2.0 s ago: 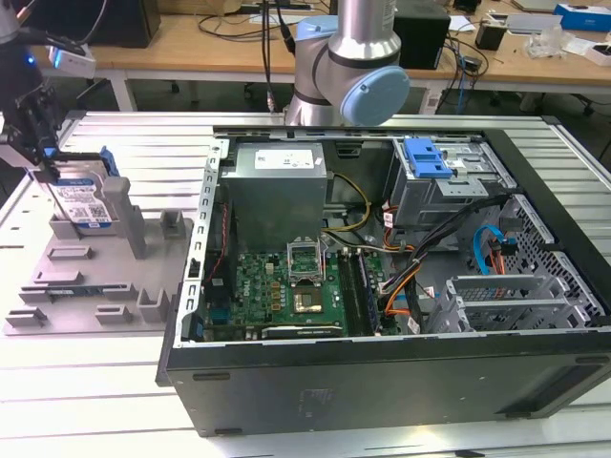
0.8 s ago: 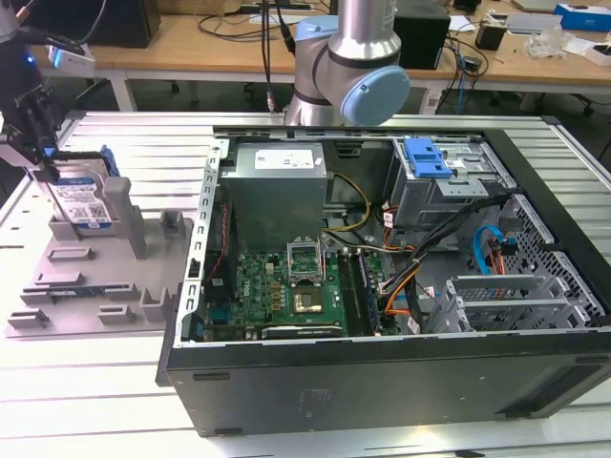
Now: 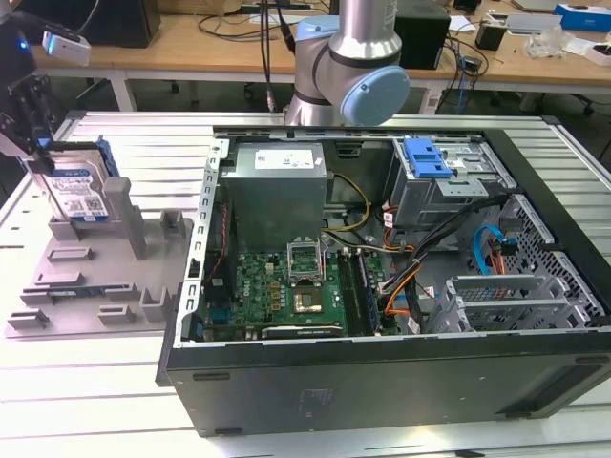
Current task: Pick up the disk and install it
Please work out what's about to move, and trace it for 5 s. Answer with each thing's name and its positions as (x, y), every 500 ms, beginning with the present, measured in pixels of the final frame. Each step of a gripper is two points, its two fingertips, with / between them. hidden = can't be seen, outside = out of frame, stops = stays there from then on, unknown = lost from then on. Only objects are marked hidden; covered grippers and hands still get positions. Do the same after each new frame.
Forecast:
hard disk in blue caddy: (79, 186) (75, 179) (69, 168) (64, 156) (60, 146) (53, 131) (48, 120) (42, 106) (35, 92) (28, 80) (27, 76)
gripper: (53, 167)/(46, 179) (50, 160)/(42, 172) (44, 150)/(36, 162) (36, 136)/(28, 148) (30, 125)/(21, 137) (23, 111)/(13, 122) (15, 98)/(5, 109) (7, 82)/outside outside outside outside

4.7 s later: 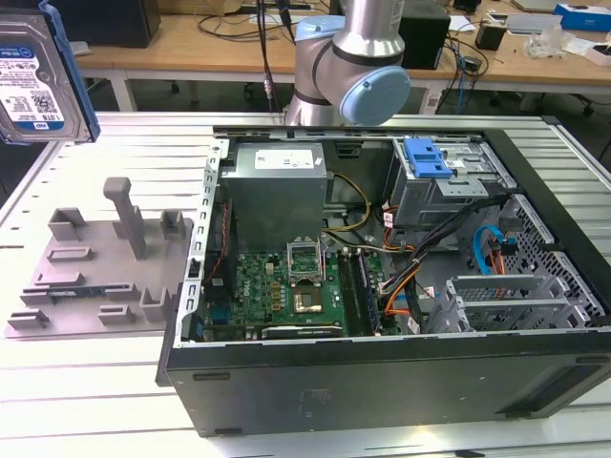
hard disk in blue caddy: (26, 75) (28, 77) (34, 78) (47, 81) (66, 83) (85, 86) (102, 87) (118, 89) (136, 92) (157, 99) (178, 105)
gripper: outside outside outside (8, 54)/outside (28, 56)/(18, 66) (47, 56)/(37, 67) (64, 54)/(55, 65) (85, 56)/(76, 67) (101, 60)/(93, 71) (125, 66)/(118, 78) (151, 72)/(146, 85)

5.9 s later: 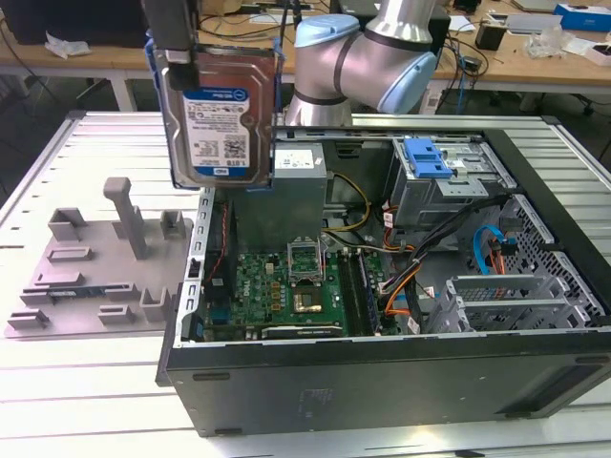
hard disk in blue caddy: (217, 117) (237, 123) (258, 128) (278, 133) (299, 138) (324, 142) (346, 145) (365, 148) (386, 153) (405, 157) (414, 159)
gripper: (190, 83)/(187, 96) (212, 89)/(210, 102) (231, 93)/(230, 107) (251, 98)/(251, 112) (273, 101)/(274, 116) (292, 103)/(295, 118) (315, 105)/(319, 120) (336, 107)/(342, 122) (359, 112)/(367, 127) (381, 116)/(389, 132) (388, 118)/(397, 133)

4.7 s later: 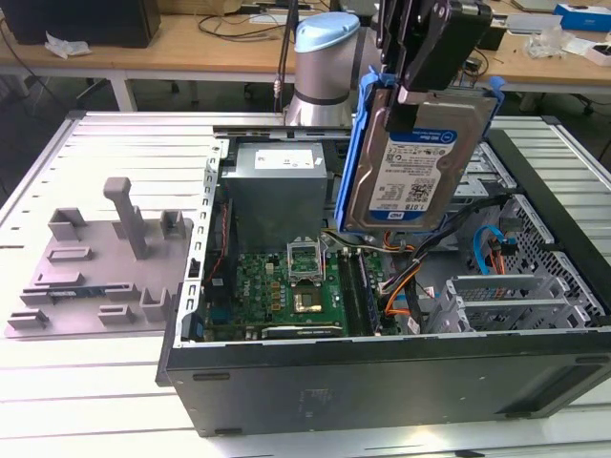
hard disk in blue caddy: (413, 158) (415, 159) (416, 159) (415, 157) (414, 154) (416, 155) (421, 159) (425, 162) (429, 166) (435, 172) (441, 179)
gripper: (386, 117)/(395, 133) (388, 118)/(397, 133) (388, 118)/(398, 133) (388, 117)/(397, 133) (385, 112)/(394, 129) (388, 114)/(397, 132) (392, 119)/(401, 137) (395, 122)/(404, 140) (399, 124)/(407, 142) (402, 129)/(411, 148) (406, 139)/(415, 159)

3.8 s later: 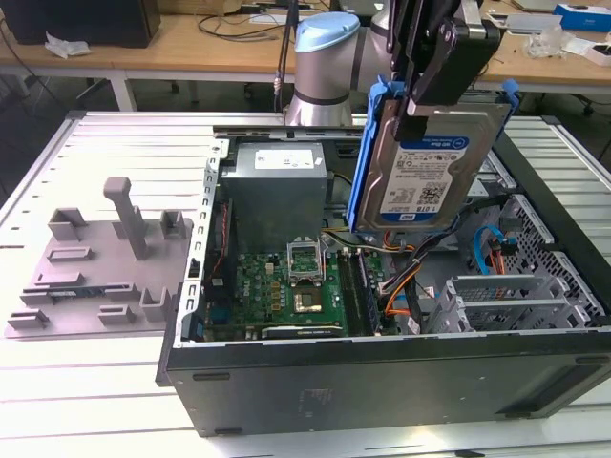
hard disk in blue caddy: (427, 163) (433, 170) (439, 176) (445, 183) (451, 189) (459, 195) (467, 197) (485, 200) (509, 202) (533, 202) (549, 203)
gripper: (397, 123)/(405, 141) (401, 126)/(409, 145) (405, 136)/(414, 156) (408, 142)/(416, 162) (413, 150)/(421, 171) (428, 152)/(437, 174) (437, 156)/(447, 178) (450, 158)/(462, 180) (480, 159)/(493, 181) (507, 158)/(521, 181) (527, 158)/(544, 181)

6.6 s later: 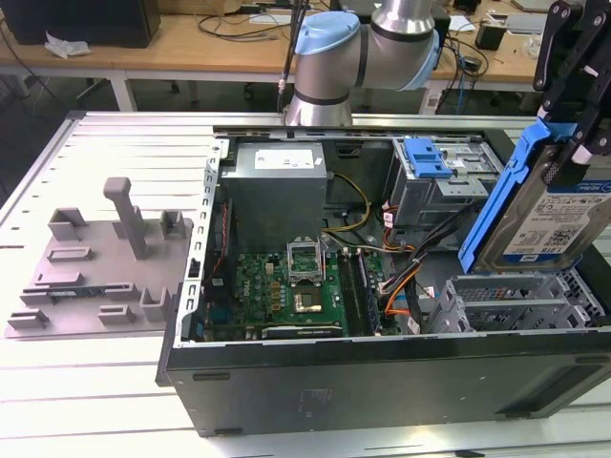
hard disk in blue caddy: (564, 204) (564, 205) (564, 205) (563, 205) (564, 209) (565, 213) (566, 217) (564, 220) (563, 222) (562, 225) (561, 227)
gripper: (539, 160)/(556, 182) (539, 161)/(557, 183) (539, 160)/(557, 183) (538, 161)/(555, 184) (542, 163)/(559, 186) (543, 168)/(561, 191) (541, 173)/(558, 196) (540, 174)/(557, 198) (539, 176)/(556, 200) (538, 182)/(555, 205) (535, 187)/(551, 211)

